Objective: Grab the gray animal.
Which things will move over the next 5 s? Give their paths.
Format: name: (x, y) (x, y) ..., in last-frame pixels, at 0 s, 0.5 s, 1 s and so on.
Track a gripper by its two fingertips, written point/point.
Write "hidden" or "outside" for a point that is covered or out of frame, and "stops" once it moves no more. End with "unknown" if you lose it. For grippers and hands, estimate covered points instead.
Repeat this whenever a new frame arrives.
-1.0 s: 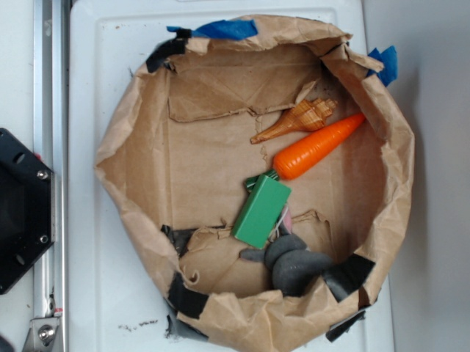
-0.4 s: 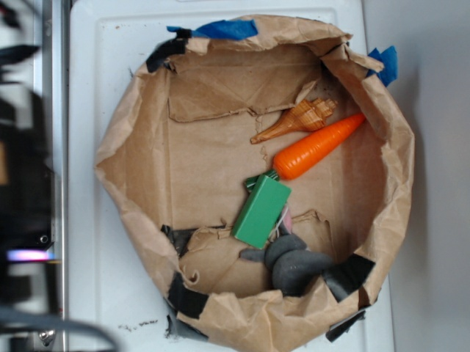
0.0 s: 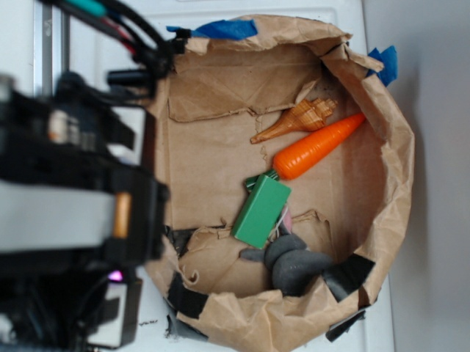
green rectangular block: (261, 211) (261, 211) (261, 211) (261, 211) (261, 211) (261, 211) (261, 211) (250, 209) hidden hidden hidden
robot's right gripper: (132, 166)/(122, 288) (200, 177)/(155, 282) (212, 168)/(176, 267) (238, 163)/(219, 245) (248, 154)/(233, 229) (257, 146)/(245, 216) (262, 189)/(239, 255) (278, 227)/(245, 289) (298, 235)/(264, 293) (310, 242)/(276, 294) (275, 244)/(257, 285)

